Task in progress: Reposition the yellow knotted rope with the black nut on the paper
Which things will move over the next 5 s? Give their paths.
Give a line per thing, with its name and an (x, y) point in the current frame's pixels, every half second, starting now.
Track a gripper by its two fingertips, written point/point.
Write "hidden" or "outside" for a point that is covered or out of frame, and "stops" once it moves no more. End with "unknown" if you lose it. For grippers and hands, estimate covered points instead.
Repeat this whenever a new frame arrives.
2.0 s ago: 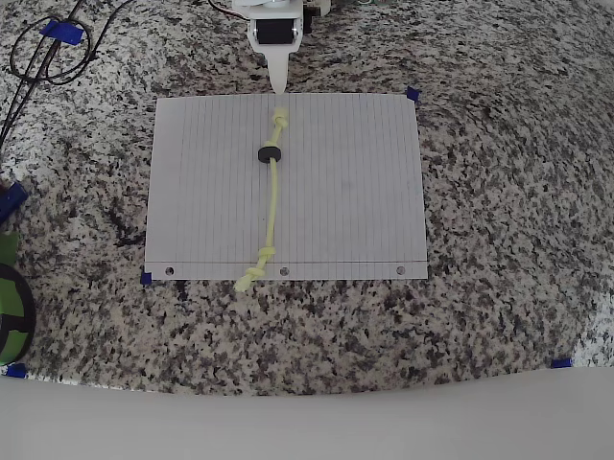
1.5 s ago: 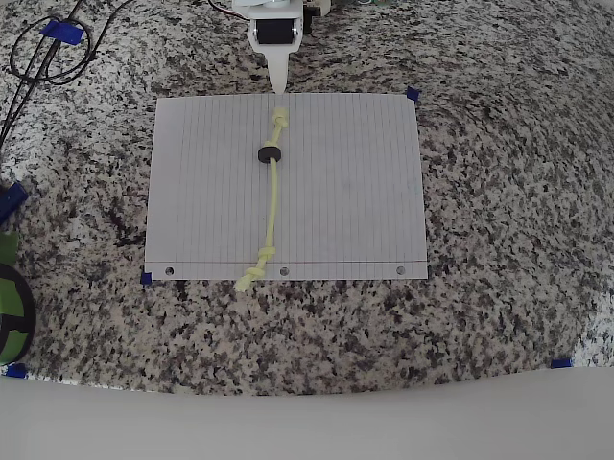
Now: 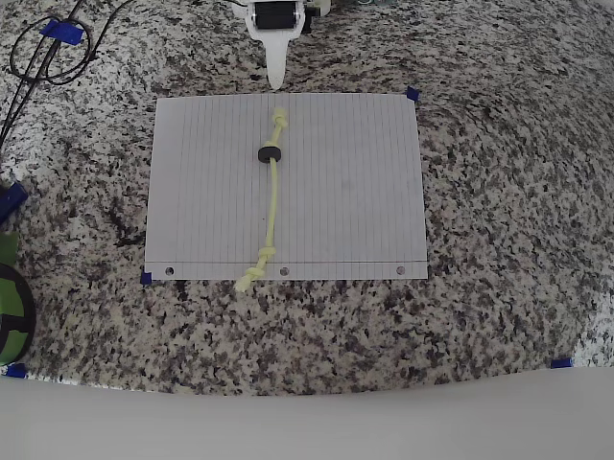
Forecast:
yellow knotted rope with black nut: (272, 196) (272, 196) (272, 196) (272, 196) (272, 196) (259, 191) (194, 165) (129, 139) (97, 119) (113, 106) (130, 94)
white gripper with green fingers: (275, 87)/(276, 89) (271, 98)/(286, 100) (266, 108)/(296, 111) (270, 121)/(313, 119) (269, 124)/(310, 123) (259, 124)/(291, 123) (216, 110)/(230, 110) (173, 97)/(170, 96) (146, 85)/(134, 83) (144, 73)/(134, 72) (141, 62)/(135, 60)

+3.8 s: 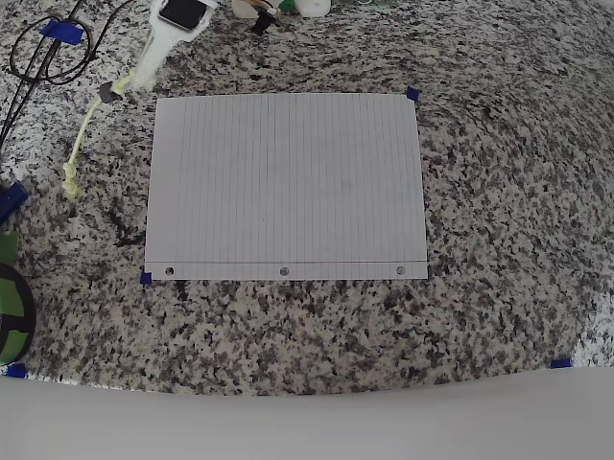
yellow knotted rope with black nut: (90, 124) (107, 111) (123, 99) (140, 86) (193, 113) (239, 131) (262, 136) (268, 139) stops
white gripper with green fingers: (147, 89)/(133, 88) (145, 78)/(134, 76) (142, 66)/(135, 65) (140, 55)/(135, 53) (235, 81)/(243, 83) (306, 98)/(322, 101) (329, 101)/(356, 101) (306, 107)/(341, 107) (231, 100)/(236, 115) (221, 107)/(220, 121) (199, 114)/(189, 132)

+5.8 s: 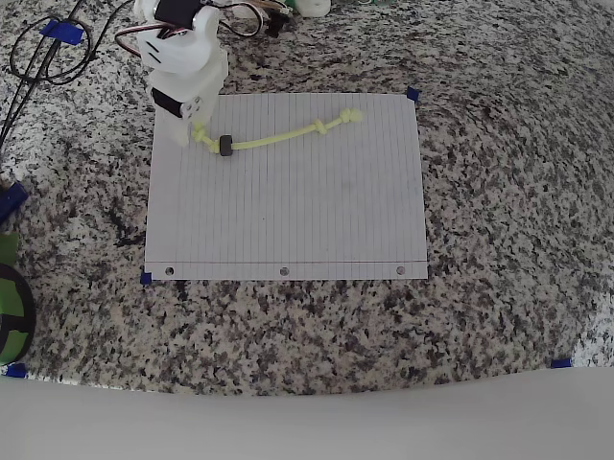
yellow knotted rope with black nut: (268, 139) (268, 139) (268, 136) (249, 135) (153, 138) (146, 76) (127, 113) (180, 134) (221, 144) (233, 143) (238, 139)
white gripper with green fingers: (201, 121)/(182, 148) (201, 124)/(184, 148) (200, 127)/(188, 145) (183, 122)/(171, 138) (107, 102)/(90, 109) (107, 40)/(89, 45) (106, 73)/(91, 79) (187, 95)/(186, 102) (259, 106)/(280, 112) (286, 104)/(307, 103) (291, 101)/(310, 100)

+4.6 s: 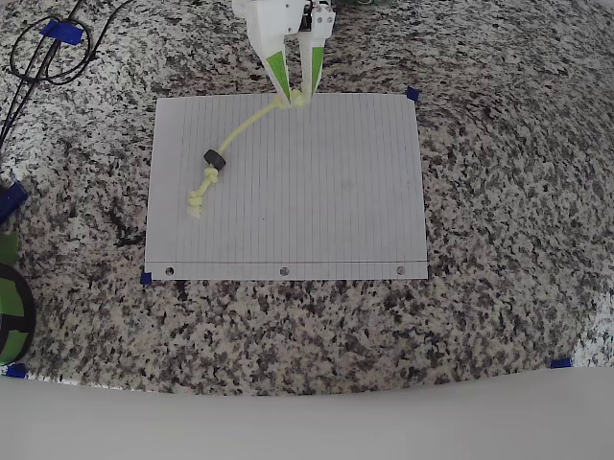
yellow knotted rope with black nut: (234, 142) (239, 139) (244, 135) (250, 132) (268, 132) (278, 137) stops
white gripper with green fingers: (290, 104)/(309, 103) (291, 101)/(310, 99) (292, 97)/(312, 94) (295, 93)/(315, 90) (323, 92)/(343, 88) (300, 104)/(321, 100) (268, 119)/(278, 122) (243, 161)/(248, 169) (232, 181)/(241, 190) (225, 178)/(235, 189) (216, 150)/(224, 163)

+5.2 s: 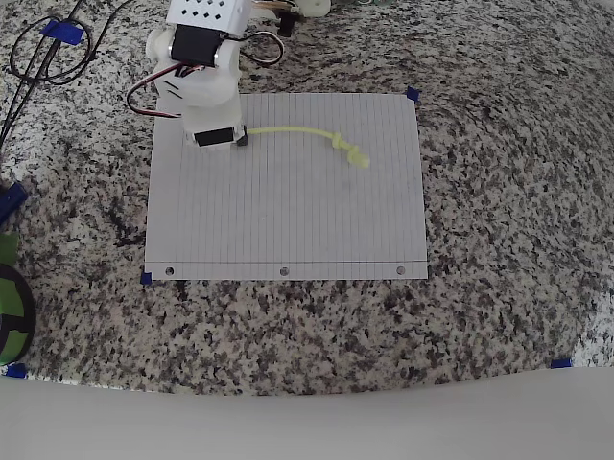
white gripper with green fingers: (212, 135)/(220, 149) (229, 122)/(234, 132) (246, 109)/(248, 115) (263, 100)/(264, 103) (277, 93)/(277, 95) (276, 93)/(276, 95) stops

